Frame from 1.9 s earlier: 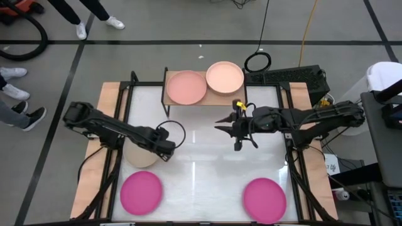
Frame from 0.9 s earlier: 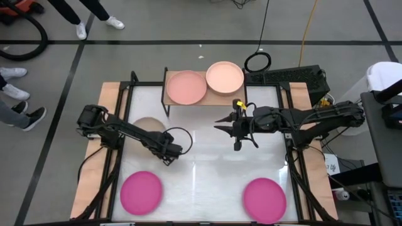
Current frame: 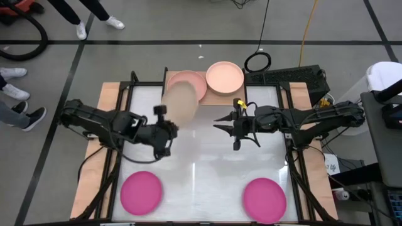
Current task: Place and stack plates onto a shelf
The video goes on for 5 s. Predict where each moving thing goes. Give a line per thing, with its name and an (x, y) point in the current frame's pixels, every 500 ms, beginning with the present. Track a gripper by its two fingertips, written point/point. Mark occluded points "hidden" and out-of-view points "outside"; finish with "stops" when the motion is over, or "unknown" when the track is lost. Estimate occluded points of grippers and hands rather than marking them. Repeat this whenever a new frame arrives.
beige plate: (180, 104) (193, 88) (189, 85) stops
magenta plate: (264, 200) (264, 200) (264, 200) (264, 200) (264, 200) (264, 200) (264, 200) (262, 201) (230, 158) (195, 106) (184, 79)
robot's left gripper: (179, 127)/(179, 128) (186, 105)/(186, 105) (183, 100)/(182, 103) (180, 96)/(180, 103) (171, 109)/(172, 115) (174, 124)/(174, 130) (174, 128)/(174, 134) (174, 135)/(174, 141) (155, 121)/(155, 127) (149, 116)/(149, 122) (157, 121)/(156, 127)
robot's right gripper: (214, 125)/(214, 121) (213, 119)/(213, 115) (213, 118)/(214, 115) (221, 124)/(222, 121) (241, 151)/(241, 148) (250, 179)/(249, 174) (256, 181)/(254, 175) (258, 180)/(258, 179) (234, 161)/(234, 160) (211, 92)/(211, 92) (199, 70)/(199, 70)

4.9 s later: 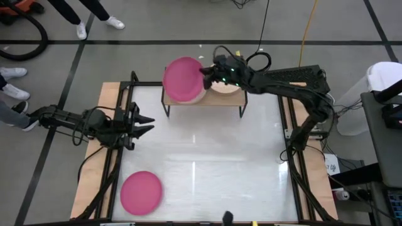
magenta plate: (184, 79) (186, 79) (187, 84) stops
magenta plate: (141, 193) (141, 193) (141, 193) (141, 193) (141, 194) (150, 177) (172, 130) (193, 84) (190, 84) stops
robot's left gripper: (156, 121)/(155, 127) (157, 122)/(157, 128) (159, 122)/(159, 128) (163, 160)/(162, 165) (152, 174)/(151, 179) (156, 172)/(156, 173) (179, 98)/(179, 99) (178, 78)/(178, 78) (174, 71)/(176, 72) (172, 72)/(174, 73) (144, 80)/(144, 83)
robot's right gripper: (201, 70)/(201, 70) (203, 68)/(203, 68) (202, 67)/(207, 62) (224, 68)/(226, 58) (226, 84)/(227, 74) (225, 85)/(227, 74) (226, 84)/(227, 73) (225, 87)/(226, 76) (226, 92)/(227, 81) (226, 86)/(228, 76) (252, 99)/(253, 88)

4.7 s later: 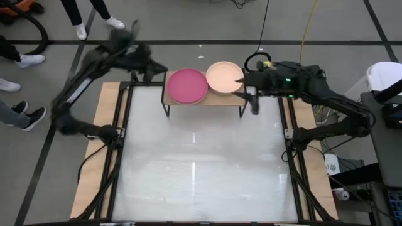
robot's left gripper: (166, 68)/(167, 70) (135, 93)/(135, 97) (125, 106)/(126, 109) (143, 109)/(144, 112) (154, 110)/(155, 113) (152, 106)/(153, 109) stops
robot's right gripper: (232, 92)/(233, 81) (255, 107)/(256, 97) (262, 112)/(264, 103) (260, 117)/(262, 108) (255, 114)/(259, 106) (257, 109)/(262, 102) stops

